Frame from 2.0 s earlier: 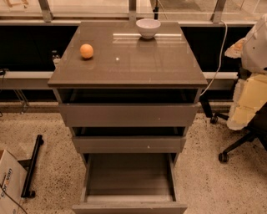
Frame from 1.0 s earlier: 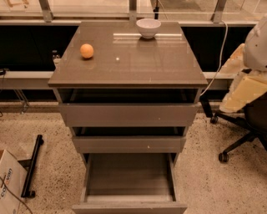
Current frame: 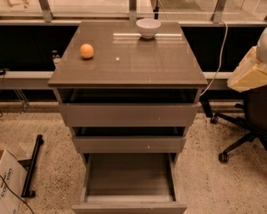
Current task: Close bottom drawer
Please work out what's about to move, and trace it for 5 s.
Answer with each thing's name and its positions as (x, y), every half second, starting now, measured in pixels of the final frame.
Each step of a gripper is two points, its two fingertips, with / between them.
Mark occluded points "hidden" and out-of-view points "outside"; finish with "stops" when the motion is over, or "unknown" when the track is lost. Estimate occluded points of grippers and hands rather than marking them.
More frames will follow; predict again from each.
robot gripper with yellow padded fingers: (229, 85)/(230, 81) (227, 86)/(228, 81) (227, 85)/(227, 81) (227, 93)/(228, 73) (232, 113)/(235, 51) (226, 110)/(229, 61) (219, 107)/(222, 71) (210, 112)/(211, 99) (202, 126)/(202, 122) (202, 125)/(202, 120) (200, 131)/(201, 125)

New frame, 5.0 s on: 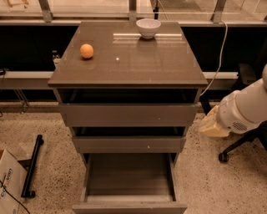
robot gripper with yellow padded fingers: (200, 131)/(201, 125) (198, 148)/(199, 143) (197, 165)/(198, 158) (196, 173)/(196, 166) (192, 180)/(193, 172) (187, 187)/(188, 179) (182, 198)/(182, 191) (180, 206)/(180, 200) (179, 211)/(178, 206) (175, 211)/(175, 207) (171, 212)/(170, 211)

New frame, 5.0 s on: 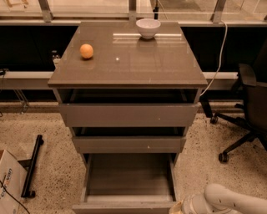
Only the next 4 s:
grey bottom drawer: (130, 183) (130, 181) (130, 179) (130, 175) (130, 171) (130, 168) (130, 163) (130, 157) (130, 154)
robot gripper with yellow padded fingers: (171, 212)/(170, 211) (166, 211)/(166, 208) (162, 209)/(163, 205) (160, 205)/(160, 201) (156, 201)/(157, 197) (152, 195)/(152, 192) (148, 189)/(149, 185) (148, 184)/(149, 179) (146, 178)/(148, 171)

